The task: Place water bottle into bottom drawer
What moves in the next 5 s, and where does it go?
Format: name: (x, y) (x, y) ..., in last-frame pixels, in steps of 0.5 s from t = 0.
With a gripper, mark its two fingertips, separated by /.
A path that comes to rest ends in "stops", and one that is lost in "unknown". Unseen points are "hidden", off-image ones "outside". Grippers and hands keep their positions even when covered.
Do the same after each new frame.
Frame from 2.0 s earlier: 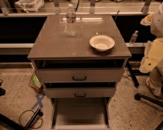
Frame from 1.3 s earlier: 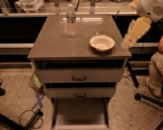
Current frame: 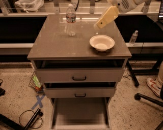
yellow two-finger gripper: (96, 27)/(104, 0) (90, 25)/(99, 0) (86, 25)/(95, 2) (81, 25)/(92, 4) (77, 25)/(88, 7) (74, 24)/(85, 7) (71, 23)/(80, 9) (69, 21)/(73, 12) (68, 23)/(75, 11) (68, 25)/(77, 10) (66, 25)/(76, 10)

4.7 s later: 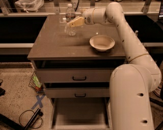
clear plastic water bottle: (71, 21) (71, 21) (71, 21) (70, 21) (69, 19) (71, 13) (78, 3) (93, 1) (100, 1) (97, 15) (106, 40)
yellow two-finger gripper: (67, 25)/(77, 9) (65, 24)/(74, 11) (63, 20)/(67, 14) (64, 19)/(65, 15) (63, 17)/(65, 13) (65, 11)/(66, 7) (71, 0)/(73, 0) outside outside (86, 15)/(93, 4) (97, 40)/(103, 29)

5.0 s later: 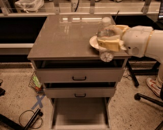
clear plastic water bottle: (106, 40) (104, 44) (99, 60) (97, 76) (98, 86) (97, 89) (93, 92) (83, 101) (74, 109) (73, 110) (72, 111)
yellow two-finger gripper: (97, 40)/(103, 29) (95, 44)/(101, 33) (92, 62)/(98, 49) (91, 79)/(97, 65) (92, 89)/(97, 76) (92, 92)/(97, 79) (88, 95)/(92, 82) (79, 104)/(83, 91) (71, 112)/(73, 102) (70, 112)/(72, 102) (69, 113)/(72, 103)

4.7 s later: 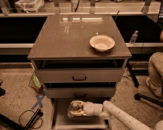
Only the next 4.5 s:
clear plastic water bottle: (73, 110) (72, 111) (72, 111) (72, 112) (72, 112) (72, 113) (72, 114) (72, 114) stops
yellow two-finger gripper: (70, 112)/(72, 102) (69, 113)/(72, 104) (69, 113)/(72, 105) (69, 114)/(71, 106) (69, 115)/(71, 106) (69, 115)/(71, 107) (69, 116)/(71, 108) (69, 117)/(71, 109) stops

